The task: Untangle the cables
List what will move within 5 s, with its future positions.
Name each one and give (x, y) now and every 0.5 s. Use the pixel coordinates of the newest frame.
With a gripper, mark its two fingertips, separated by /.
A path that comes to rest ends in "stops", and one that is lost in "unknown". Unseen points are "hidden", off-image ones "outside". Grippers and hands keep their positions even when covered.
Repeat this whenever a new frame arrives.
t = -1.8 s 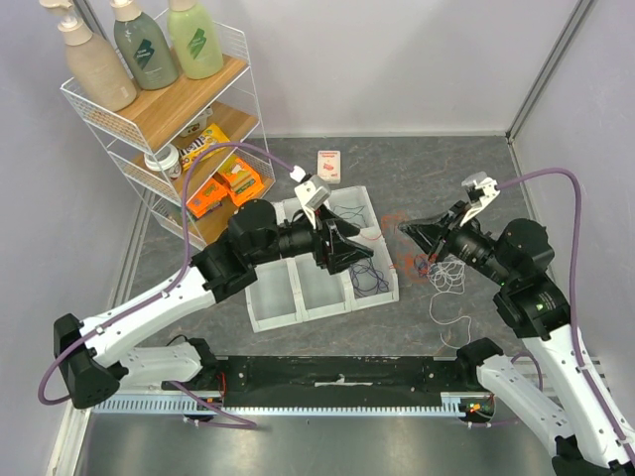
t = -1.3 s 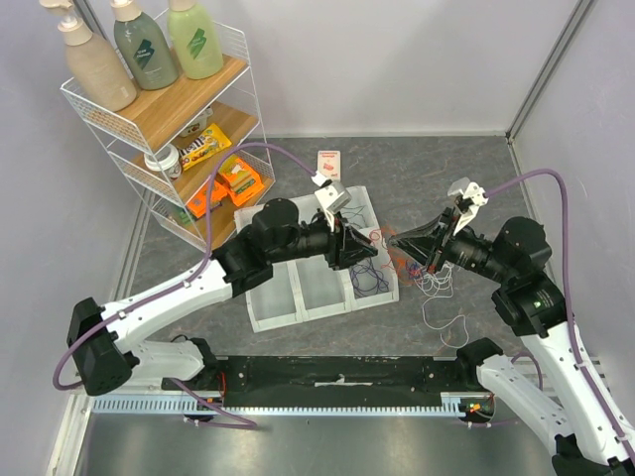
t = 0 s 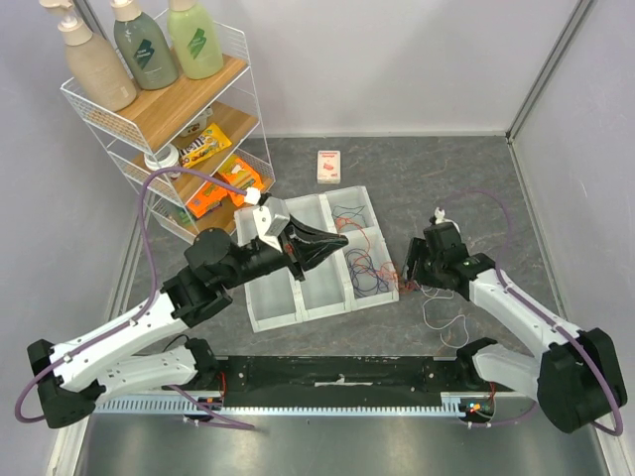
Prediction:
long orange cable: (373, 258) (367, 252) (362, 250) (360, 264) (355, 266) (353, 266) (393, 231) (396, 228) (357, 255) (333, 266) (328, 269)
short orange cable: (405, 283) (441, 278) (469, 275) (460, 276) hidden hidden (444, 253) (444, 252) hidden hidden hidden
white cable: (440, 303) (466, 307) (485, 309) (477, 305) (472, 305) (472, 305) (446, 267) (432, 247) (431, 246) hidden hidden
blue cable: hidden hidden hidden (471, 274) hidden hidden (438, 251) (438, 251) hidden hidden hidden
robot's left gripper: (347, 238)/(347, 238) (319, 234)/(319, 234) (246, 216)/(246, 216) (277, 213)/(277, 213) (284, 216)/(284, 216) (286, 220)/(286, 220) (288, 219)/(288, 219) (288, 217)/(288, 217) (309, 213)/(309, 213) (321, 259)/(321, 259) (297, 273)/(316, 273)
robot's right gripper: (403, 274)/(423, 279) (442, 273)/(445, 274) (481, 259)/(500, 278) (468, 239)/(493, 257) (432, 270)/(445, 288) (428, 269)/(428, 269) (488, 157)/(488, 157) (492, 175)/(492, 175) (354, 235)/(354, 235) (329, 245)/(329, 245) (314, 238)/(314, 238)

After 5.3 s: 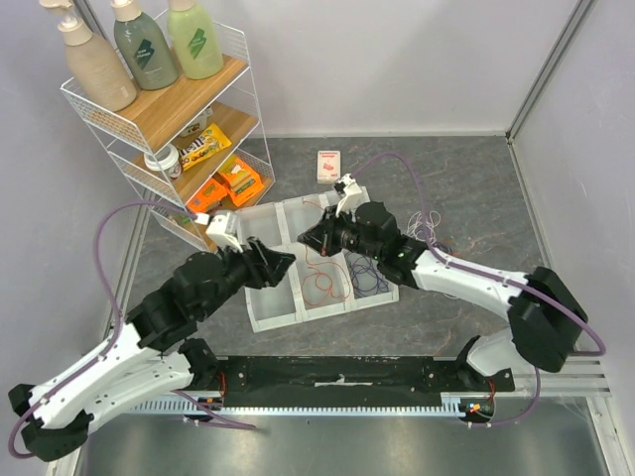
robot's left gripper: (275, 254)/(294, 255) (293, 188)/(320, 194) (294, 193)/(321, 203) (283, 189)/(310, 199) (272, 187)/(300, 196) (279, 188)/(306, 198) (283, 190)/(311, 200) (285, 191)/(312, 201) (286, 192)/(313, 202) (286, 192)/(313, 203) (291, 195)/(318, 206)
robot's right gripper: (301, 237)/(301, 237) (302, 281)/(302, 281) (313, 301)/(313, 301) (308, 289)/(308, 289) (306, 280)/(316, 275) (333, 286)/(346, 280) (341, 288)/(342, 288) (322, 281)/(322, 281) (331, 263)/(347, 258) (435, 244)/(456, 250) (433, 256)/(448, 259)

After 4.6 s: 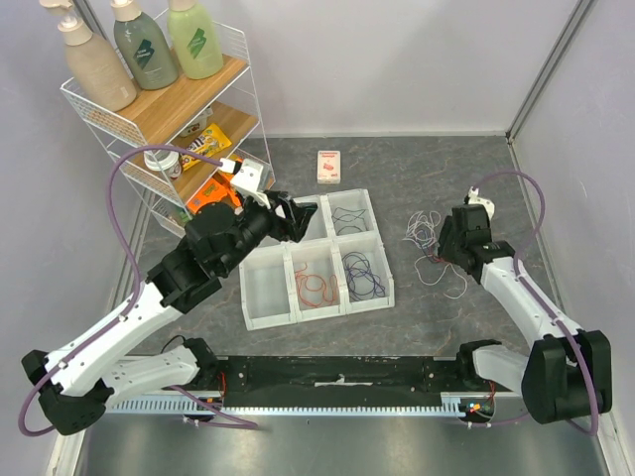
short orange cable: (444, 252) hidden (444, 252) (444, 254) (444, 256) (445, 257) (444, 239) (452, 236) (447, 255) (447, 263) (445, 269)
white cable: (431, 246) (431, 246) (431, 246) (431, 246) (431, 246) (431, 247) (434, 250) (447, 270) (452, 280) stops
blue cable: (439, 252) (439, 252) (439, 252) (437, 250) (437, 250) (437, 250) (431, 236) (441, 231) (437, 253) hidden hidden
robot's left gripper: (288, 193)/(315, 203) (292, 196)/(319, 207) (300, 199)/(326, 210) (306, 200)/(330, 213) (306, 201)/(331, 213) (307, 201)/(331, 214) (312, 203)/(333, 215) (357, 229)/(368, 244) (421, 259)/(432, 276) (437, 250)/(447, 263) (447, 260)/(447, 260)
robot's right gripper: (441, 250)/(460, 255) (432, 258)/(442, 260) (449, 237)/(449, 237) (430, 243)/(452, 248) (429, 254)/(438, 256) (434, 256)/(434, 256) (458, 214)/(458, 214) (482, 202)/(482, 202) (449, 236)/(449, 236) (441, 242)/(441, 242) (441, 242)/(441, 242)

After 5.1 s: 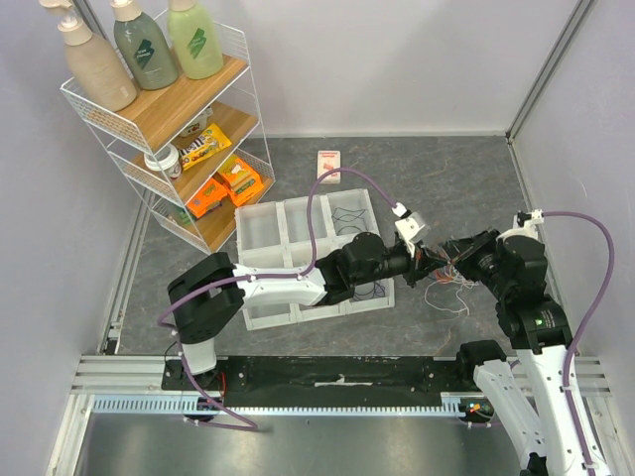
short orange cable: (444, 270) (431, 290) (426, 293) (416, 285) (419, 282) (424, 269) (418, 239) (386, 245) (339, 265) (317, 289) (315, 288)
blue cable: hidden (418, 292) (412, 294) (415, 295) (413, 287) (431, 287) (465, 291) stops
robot's left gripper: (446, 262)/(446, 262) (439, 274)/(439, 274) (433, 284)/(433, 284) (423, 271)/(423, 271) (426, 268)/(426, 268) (436, 257)/(436, 257) (425, 216)/(425, 216) (389, 219)/(389, 219) (340, 246)/(340, 246) (316, 264)/(316, 264) (303, 260)/(330, 267)
robot's right gripper: (441, 243)/(441, 243) (425, 254)/(429, 257) (409, 257)/(415, 263) (429, 261)/(445, 268) (417, 262)/(438, 265) (419, 269)/(439, 280) (475, 268)/(492, 288) (454, 234)/(481, 246) (422, 234)/(448, 238) (422, 235)/(448, 238) (424, 241)/(450, 248)

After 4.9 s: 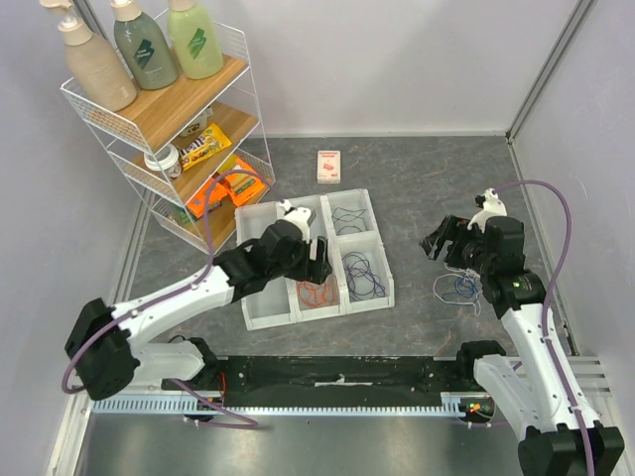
white cable: (458, 276) (458, 276) (458, 276) (458, 276) (458, 276) (459, 274) (459, 274) (459, 274) (459, 275) (456, 278) (448, 263)
blue cable: (463, 288) (463, 288) (463, 288) (463, 288) (463, 288) (463, 288) (463, 288) (463, 288) (463, 288) (462, 288) (441, 274)
robot's left gripper: (302, 262)/(329, 269) (325, 219)/(352, 231) (337, 232)/(359, 246) (334, 228)/(356, 244) (334, 230)/(356, 246) (352, 243)/(368, 258) (419, 252)/(428, 278) (425, 257)/(438, 279) (381, 272)/(394, 295) (374, 283)/(388, 303) (403, 259)/(422, 278)
robot's right gripper: (422, 242)/(447, 247) (450, 258)/(473, 273) (460, 281)/(475, 293) (464, 294)/(470, 298) (467, 284)/(467, 284) (479, 224)/(479, 224) (462, 225)/(462, 225) (467, 232)/(484, 239) (433, 277)/(446, 285) (431, 277)/(431, 277) (457, 206)/(457, 206)

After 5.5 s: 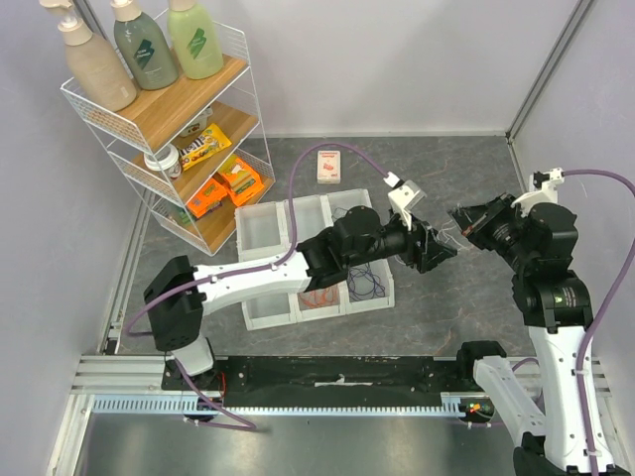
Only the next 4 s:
white cable: (440, 244) (436, 248) (433, 257) (431, 267) (431, 269) (431, 270) (440, 262) (465, 239) (474, 237)
blue cable: (417, 258) (420, 262) (422, 265) (424, 268) (424, 268) (424, 268) (430, 269) (447, 272) (453, 281)
robot's left gripper: (438, 233)/(455, 250) (455, 239)/(460, 244) (456, 235)/(456, 235) (450, 203)/(450, 203) (441, 195)/(441, 195) (383, 247)/(397, 258) (372, 260)/(385, 272) (372, 260)/(385, 272) (381, 258)/(397, 273)
robot's right gripper: (451, 210)/(451, 210) (455, 205)/(455, 205) (466, 207)/(492, 220) (467, 241)/(495, 254) (452, 248)/(479, 261) (451, 286)/(474, 305) (452, 288)/(452, 288) (508, 187)/(508, 187) (531, 158)/(531, 158)

